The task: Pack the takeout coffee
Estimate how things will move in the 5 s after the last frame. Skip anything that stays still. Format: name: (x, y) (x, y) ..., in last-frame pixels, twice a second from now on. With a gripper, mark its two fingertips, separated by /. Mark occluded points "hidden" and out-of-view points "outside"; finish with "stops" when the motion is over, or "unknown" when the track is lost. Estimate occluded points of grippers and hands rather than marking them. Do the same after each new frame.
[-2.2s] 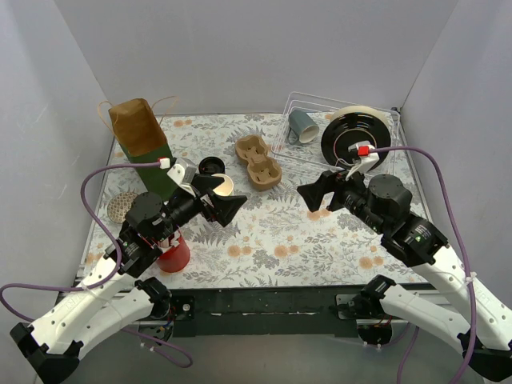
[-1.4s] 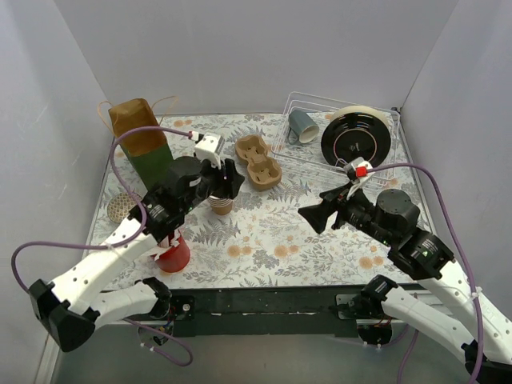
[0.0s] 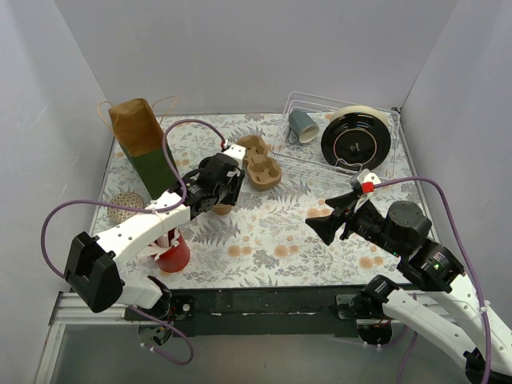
brown paper cup: hidden hidden (226, 190) (226, 185) (234, 161) (262, 179) hidden hidden hidden (282, 231) (282, 231)
robot's left gripper: (226, 190)/(236, 193) (230, 191)/(231, 192) (230, 187)/(232, 188) (230, 182)/(232, 183) (234, 152)/(236, 153) (267, 167)/(269, 168) (293, 224)/(295, 225) (291, 232)/(299, 238) (280, 202)/(302, 216) (202, 142)/(224, 142) (196, 155)/(213, 156)
robot's right gripper: (305, 218)/(324, 200) (305, 218)/(324, 200) (296, 214)/(314, 201) (279, 206)/(297, 198) (285, 202)/(303, 193) (323, 195)/(345, 186) (341, 201)/(364, 194) (347, 202)/(370, 195) (337, 206)/(359, 199) (324, 210)/(345, 201) (317, 211)/(338, 202)

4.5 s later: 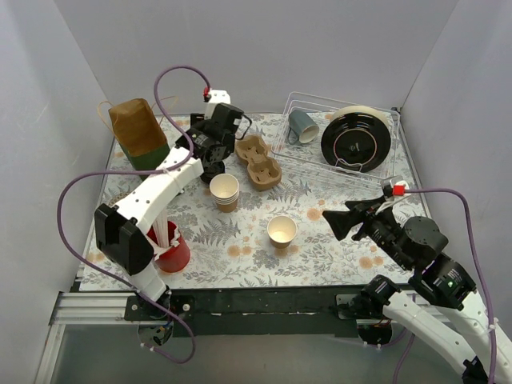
robot's left gripper: (199, 141)/(220, 141) (197, 156)/(213, 157) (194, 158)/(206, 158) (195, 165)/(205, 165) (195, 167)/(204, 167) (197, 169)/(202, 169) (198, 170)/(201, 170) (198, 169)/(201, 169) (197, 164)/(201, 164) (197, 164)/(201, 164) (199, 168)/(200, 168)
robot's right gripper: (323, 210)/(344, 201) (316, 211)/(337, 202) (311, 211)/(331, 201) stops

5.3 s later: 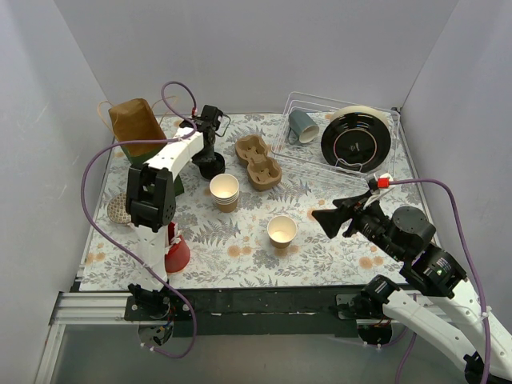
black cup lid: (212, 163) (214, 161) (216, 151) (225, 144) (239, 160) (246, 178) (246, 183) (248, 188) (255, 198) (272, 215) (288, 210)
robot's left gripper: (198, 165)/(200, 165) (201, 159)/(203, 159) (201, 155)/(203, 154) (214, 146)/(216, 145) (230, 164)/(232, 164) (239, 181)/(240, 181) (237, 184)/(239, 184) (238, 187)/(240, 187) (232, 151)/(256, 152) (224, 148)/(249, 153) (242, 182)/(263, 192)
robot's right gripper: (312, 210)/(332, 200) (309, 205)/(327, 195) (274, 189)/(294, 184) (276, 180)/(294, 168) (270, 189)/(277, 163) (259, 201)/(255, 181) (258, 200)/(250, 186) (252, 194)/(249, 190) (251, 207)/(250, 201) (276, 218)/(280, 213) (291, 211)/(295, 208)

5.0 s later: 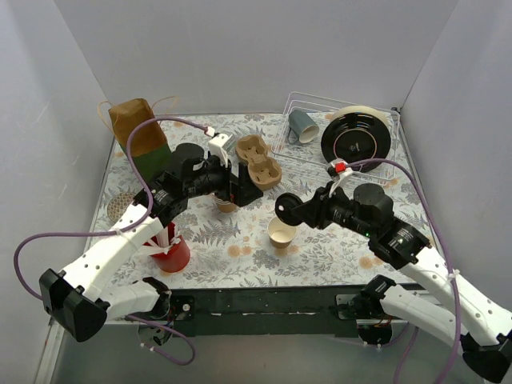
black cup lid: (290, 209) (282, 224) (282, 226) (283, 226) (282, 228) (282, 228) (283, 227) stops
robot's left gripper: (242, 182)/(264, 193) (253, 202)/(274, 212) (254, 209)/(274, 218) (256, 212)/(275, 221) (257, 214)/(276, 222) (258, 218)/(276, 225) (259, 220)/(276, 227) (259, 223)/(276, 230) (260, 221)/(278, 228) stops
robot's right gripper: (292, 209)/(296, 207) (286, 221)/(288, 220) (286, 221)/(288, 220) (287, 221)/(289, 221) (285, 222)/(287, 223) (285, 223)/(287, 223) (286, 221)/(290, 222) (289, 220)/(295, 222) (295, 216)/(303, 217) (294, 219)/(302, 219) (292, 226)/(298, 225)

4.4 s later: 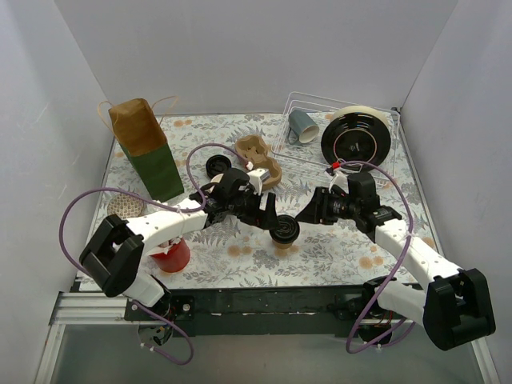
robot's left gripper: (262, 219)/(280, 226) (264, 221)/(281, 226) (265, 221)/(281, 226) (263, 209)/(284, 215) (258, 210)/(278, 214) (265, 218)/(281, 221) (289, 220)/(290, 221) (289, 225)/(290, 225) (289, 225)/(290, 225) (289, 225)/(291, 225) (286, 215)/(304, 220)
robot's right gripper: (295, 217)/(303, 217) (292, 226)/(298, 226) (294, 226)/(298, 226) (296, 226)/(304, 227) (296, 224)/(303, 225) (297, 219)/(306, 220) (299, 223)/(308, 223) (300, 228)/(307, 228) (299, 229)/(303, 229) (302, 229)/(302, 229) (301, 223)/(304, 223)

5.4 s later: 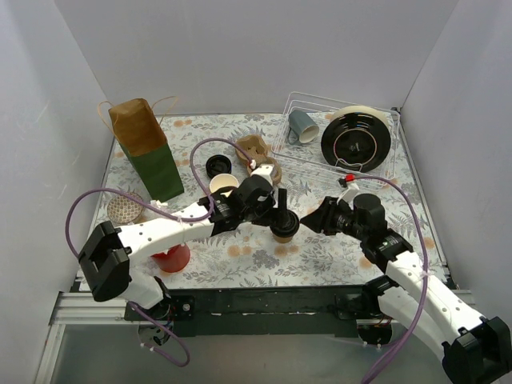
brown paper cup: (284, 227) (284, 227) (286, 224) (286, 223) (286, 222) (286, 221) (286, 221) (286, 220) (286, 219) (287, 218) (290, 218)
black cup lid: (285, 223) (285, 222) (286, 219) (286, 218) (286, 217) (286, 217) (287, 216) (287, 216) (287, 214) (287, 213) (291, 213)
robot's left gripper: (266, 215)/(289, 218) (262, 221)/(283, 222) (265, 220)/(283, 220) (262, 220)/(283, 219) (263, 218)/(285, 216) (264, 214)/(284, 212) (267, 214)/(282, 212) (273, 213)/(282, 212) (273, 213)/(282, 211) (274, 212)/(283, 210) (274, 207)/(287, 208)
robot's right gripper: (301, 219)/(307, 219) (300, 214)/(307, 214) (300, 217)/(306, 217) (302, 216)/(308, 216) (302, 216)/(308, 217) (301, 216)/(308, 216) (300, 216)/(307, 216) (300, 217)/(305, 218) (301, 216)/(301, 216) (302, 214)/(302, 214) (305, 200)/(311, 200)

